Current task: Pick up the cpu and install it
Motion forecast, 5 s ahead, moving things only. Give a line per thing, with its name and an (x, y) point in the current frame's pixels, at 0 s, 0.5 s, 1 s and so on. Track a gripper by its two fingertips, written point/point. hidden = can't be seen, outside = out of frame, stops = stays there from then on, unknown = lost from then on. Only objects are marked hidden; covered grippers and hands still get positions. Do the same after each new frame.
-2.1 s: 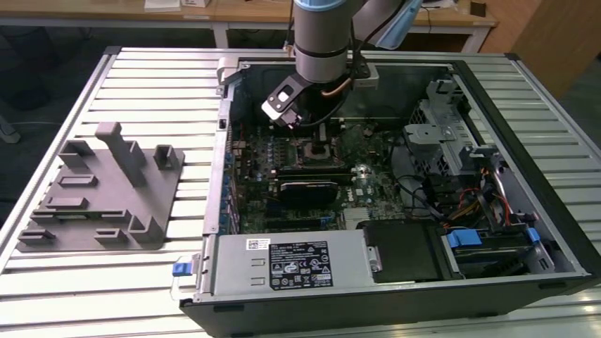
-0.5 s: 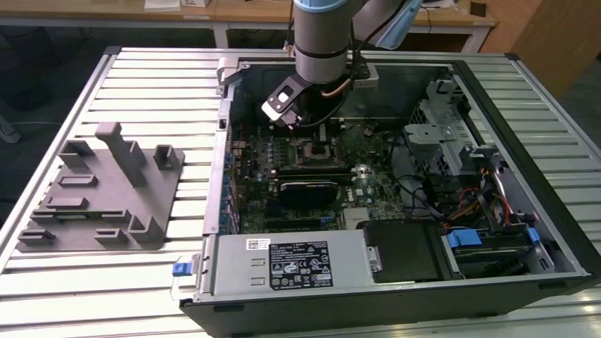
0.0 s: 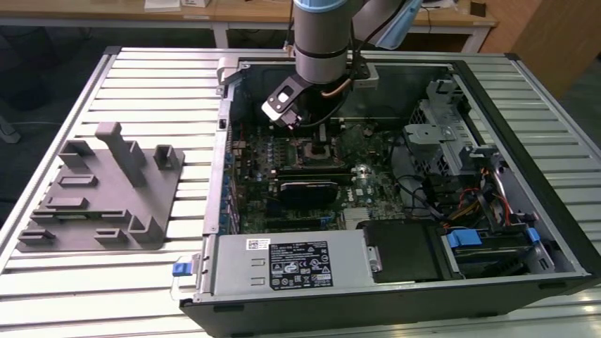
gripper: (319, 159)/(319, 159) (319, 156)/(319, 156) (320, 151)/(320, 151) (320, 145)/(320, 145) (321, 141)/(321, 141) (321, 141)/(321, 141) (322, 141)/(322, 141) (324, 141)/(324, 140) (326, 141)/(326, 140) (330, 140)/(330, 140) (332, 140)/(332, 140)

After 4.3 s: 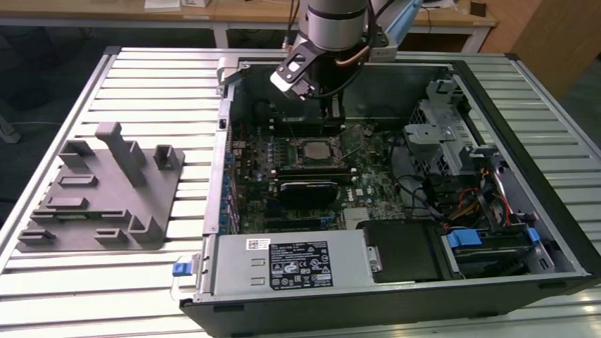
gripper: (328, 140)/(328, 140) (331, 140)/(331, 140) (332, 140)/(332, 140) (332, 139)/(332, 138) (333, 136)/(333, 135) (333, 135)/(333, 134) (334, 135)/(333, 134) (338, 134)/(338, 134) (345, 134)/(345, 134) (350, 133)/(350, 133) (356, 133)/(356, 133)

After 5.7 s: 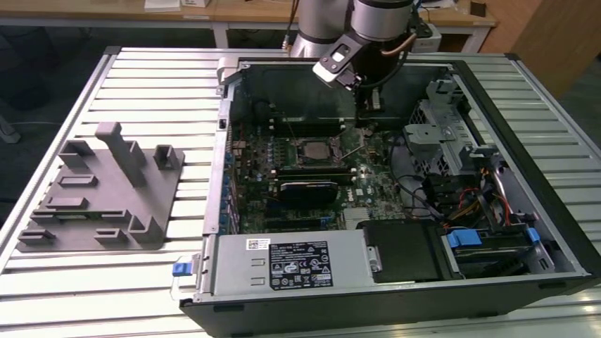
gripper: (361, 133)/(361, 133) (364, 133)/(364, 133) (366, 134)/(365, 134) (366, 135)/(366, 135) (367, 136)/(367, 136) (369, 136)/(369, 135) (373, 136)/(373, 136) (374, 137)/(374, 137) (374, 140)/(374, 140) stops

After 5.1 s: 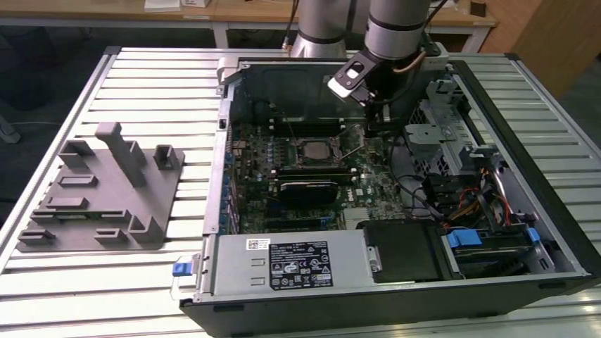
metal CPU socket retention lever: (350, 153) (347, 149) (343, 145) (335, 149) (324, 163) stops
gripper: (369, 142)/(369, 142) (362, 143)/(362, 142) (352, 143)/(352, 143) (345, 143)/(345, 143) (345, 143)/(345, 143) (344, 143)/(343, 143) (343, 143)/(343, 143) (339, 144)/(339, 143) (335, 144)/(335, 144) (331, 146)/(331, 146) (328, 147)/(328, 147)

